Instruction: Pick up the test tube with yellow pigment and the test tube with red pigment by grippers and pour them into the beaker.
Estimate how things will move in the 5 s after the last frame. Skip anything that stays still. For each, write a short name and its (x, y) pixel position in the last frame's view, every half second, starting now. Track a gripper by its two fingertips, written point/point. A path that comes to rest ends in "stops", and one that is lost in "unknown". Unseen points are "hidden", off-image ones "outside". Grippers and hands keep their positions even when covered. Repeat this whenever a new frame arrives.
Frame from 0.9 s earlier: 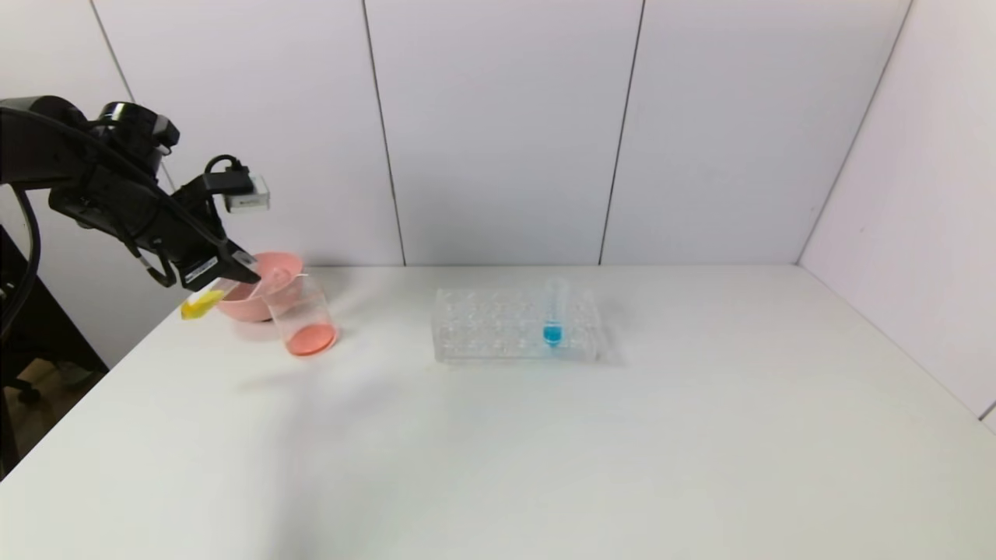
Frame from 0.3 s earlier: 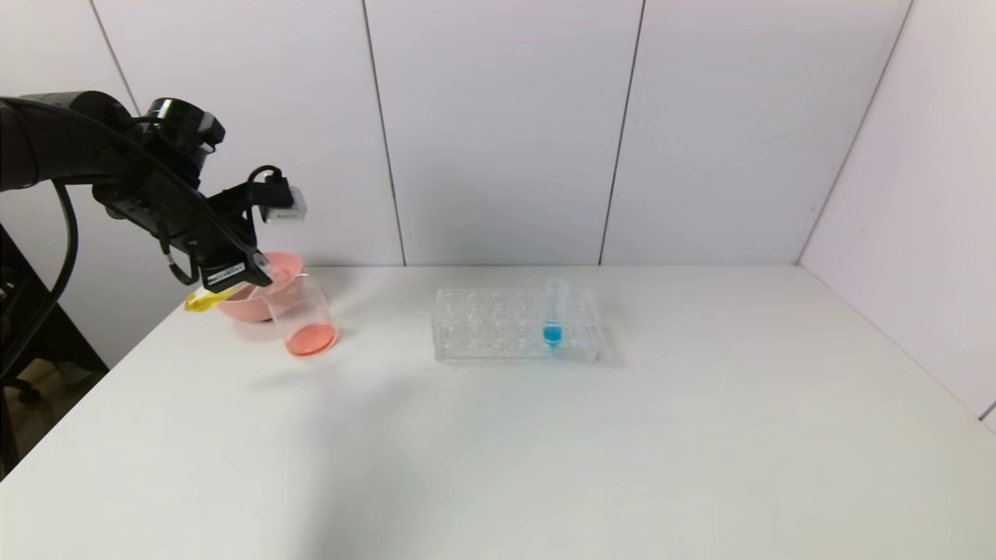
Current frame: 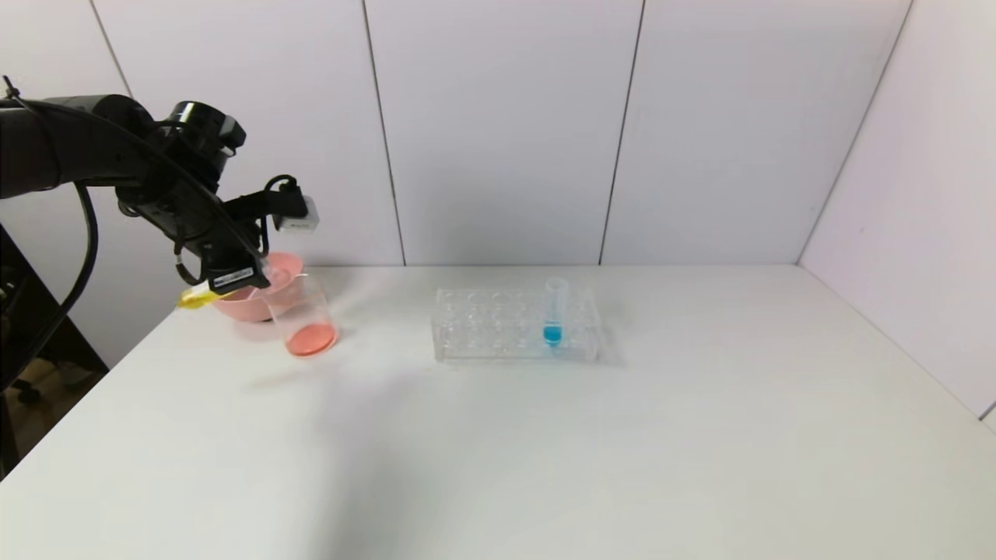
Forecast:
test tube with yellow pigment: (227, 289) (218, 286) (219, 283) (224, 280) (233, 274) (213, 273) (184, 274) (187, 261) (201, 243) (224, 249) (240, 276)
robot's left gripper: (259, 265)/(262, 278) (242, 264)/(245, 279) (244, 265)/(246, 280) (245, 268)/(246, 283) (253, 265)/(254, 281) (234, 257)/(236, 273) (200, 235)/(214, 244) (167, 246)/(186, 248) (154, 203)/(174, 201) (200, 214)/(216, 212) (197, 222)/(240, 217)

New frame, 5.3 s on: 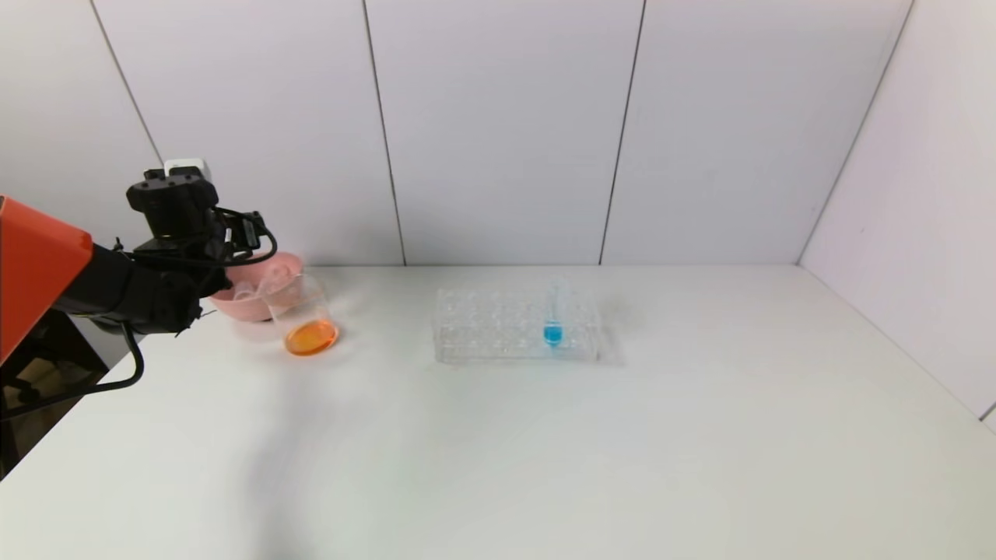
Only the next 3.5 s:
robot's left gripper: (187, 222)/(253, 214) (181, 192)/(260, 189) (17, 145)/(132, 146) outside outside outside outside outside

